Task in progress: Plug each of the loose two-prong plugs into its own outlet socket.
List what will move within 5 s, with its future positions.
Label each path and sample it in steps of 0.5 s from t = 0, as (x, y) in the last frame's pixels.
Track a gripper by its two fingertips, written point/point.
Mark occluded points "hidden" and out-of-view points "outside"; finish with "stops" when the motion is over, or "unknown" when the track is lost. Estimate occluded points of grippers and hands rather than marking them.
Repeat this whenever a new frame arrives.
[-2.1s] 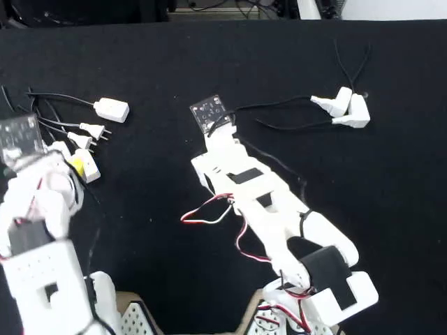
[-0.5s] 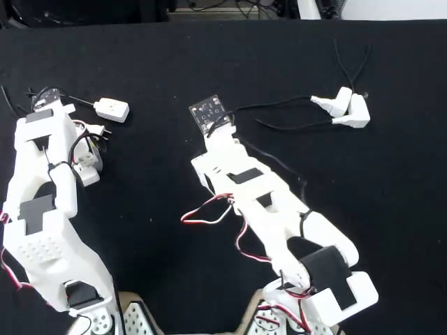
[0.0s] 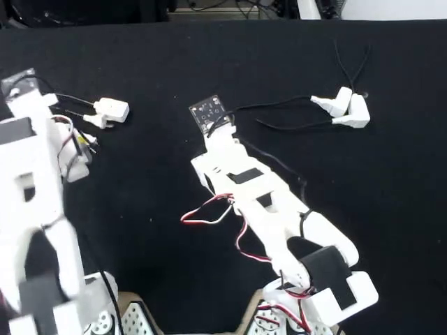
white outlet socket with black cord: (75, 165) hidden hidden hidden (128, 225) (128, 225) (159, 224) (174, 224) (176, 223) (186, 218) (192, 215)
left gripper: (81, 142)/(70, 148) (132, 180)/(122, 181) (134, 193)/(122, 193) (135, 204)/(122, 204) (149, 211)/(126, 207) (103, 207)/(81, 207) (146, 211)/(126, 207) (172, 202)/(151, 197) (162, 204)/(141, 200) (173, 211)/(153, 204) (176, 186)/(153, 182)
right gripper: (219, 185)/(230, 179) (238, 176)/(250, 172) (243, 175)/(255, 171) (247, 174)/(258, 170) (246, 174)/(258, 170) (244, 174)/(256, 171) (247, 173)/(259, 170) (254, 172)/(266, 169) (258, 171)/(270, 169) (259, 171)/(271, 169) (262, 170)/(274, 168)

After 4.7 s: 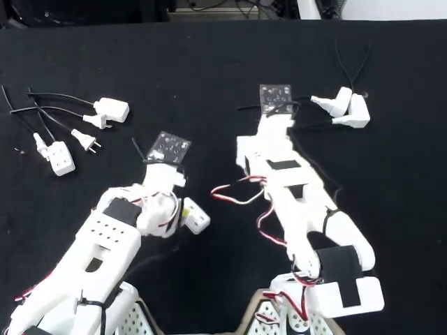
white outlet socket with black cord: (192, 215) (192, 215) (194, 214) (195, 214) (200, 208) (209, 195) (215, 191) (213, 199) (212, 207) stops
left gripper: (186, 212)/(167, 203) (168, 168)/(145, 168) (174, 183)/(155, 180) (180, 198)/(165, 192) (187, 203)/(175, 195) (196, 193)/(185, 184) (198, 183)/(186, 176) (191, 174)/(174, 169) (184, 165)/(162, 163) (166, 163)/(148, 165) (158, 186)/(148, 184)
right gripper: (259, 171)/(271, 169) (265, 170)/(277, 168) (269, 168)/(281, 167) (273, 167)/(285, 167) (278, 165)/(290, 166) (286, 163)/(298, 164) (291, 161)/(303, 163) stops

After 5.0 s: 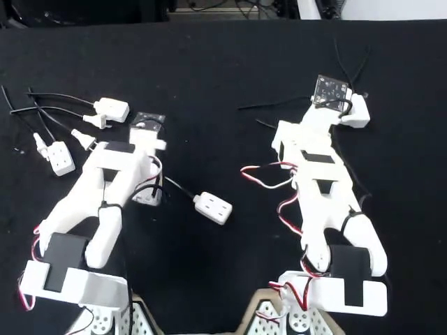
white outlet socket with black cord: (212, 207) (218, 202) (223, 197) (229, 192) (228, 193) (228, 193) (228, 193) (228, 193) (220, 195) (212, 197) (204, 199)
left gripper: (158, 186)/(148, 184) (162, 177)/(152, 176) (167, 168)/(156, 168) (172, 159)/(161, 161) (155, 172)/(145, 172) (143, 178)/(131, 178) (136, 176)/(119, 178) (127, 176)/(108, 181) (112, 163)/(93, 171) (96, 151)/(78, 160) (81, 138)/(64, 149)
right gripper: (291, 161)/(303, 163) (293, 161)/(305, 163) (294, 161)/(306, 163) (295, 161)/(307, 163) (290, 164)/(302, 165) (277, 169)/(289, 170) (260, 180)/(272, 178) (250, 192)/(263, 190) (249, 189)/(261, 186) (247, 185)/(259, 182) (246, 182)/(258, 179)

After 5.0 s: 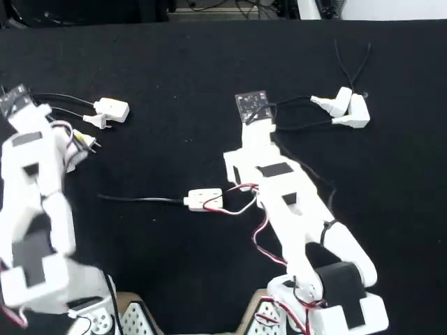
white two-prong plug with black cord: (85, 140) (85, 140) (81, 136) (77, 131) (127, 163) (177, 195) (200, 219) (207, 228) (208, 228) hidden hidden
left gripper: (81, 138)/(64, 149) (82, 120)/(67, 128) (79, 120)/(67, 127) (73, 120)/(66, 125) (132, 148)/(125, 150) (192, 176)/(184, 174) (226, 204)/(210, 198) (235, 219)/(215, 209) (231, 225)/(214, 213) (238, 244)/(222, 230) (212, 223)/(194, 214)
right gripper: (246, 182)/(258, 179) (246, 182)/(258, 179) (246, 182)/(258, 179) (246, 182)/(258, 179) (276, 179)/(288, 179) (306, 176)/(317, 180) (313, 174)/(325, 178) stops

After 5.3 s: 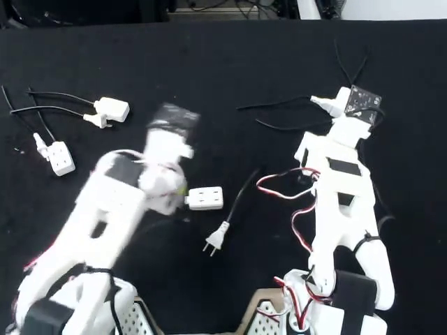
white two-prong plug with black cord: (217, 237) (217, 237) (217, 237) (235, 251) (239, 254) hidden hidden hidden hidden hidden (232, 243)
left gripper: (184, 190)/(164, 189) (156, 190)/(137, 192) (150, 190)/(131, 193) (150, 190)/(131, 193) (150, 190)/(131, 193) (146, 189)/(128, 192) (142, 187)/(124, 191) stops
right gripper: (314, 172)/(326, 176) (269, 196)/(284, 193) (227, 231)/(239, 220) (242, 243)/(251, 230) (254, 256)/(257, 236) (256, 260)/(254, 240) (257, 262)/(250, 244) (257, 261)/(252, 248) (255, 258)/(252, 249) (249, 253)/(247, 244) (243, 249)/(243, 239)

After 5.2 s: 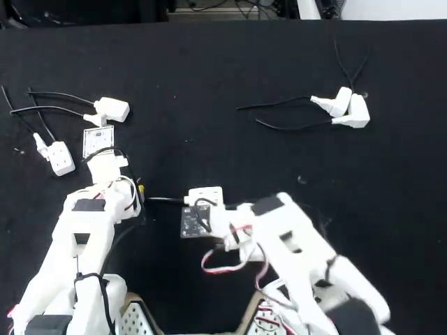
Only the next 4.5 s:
white two-prong plug with black cord: (232, 243) (230, 241) (231, 237) (231, 230) (231, 227) hidden hidden hidden hidden hidden
left gripper: (142, 187)/(124, 191) (142, 187)/(124, 191) (142, 187)/(124, 191) (142, 187)/(124, 191) (141, 189)/(123, 193) (142, 189)/(123, 191) (148, 180)/(126, 182) (153, 172)/(129, 172) (156, 175)/(132, 173) (158, 177)/(135, 174)
right gripper: (241, 247)/(241, 237) (239, 246)/(239, 236) (239, 243)/(240, 233) (238, 237)/(241, 227) (235, 228)/(239, 219) (227, 219)/(232, 210) (215, 215)/(222, 207) (203, 211)/(211, 203) stops

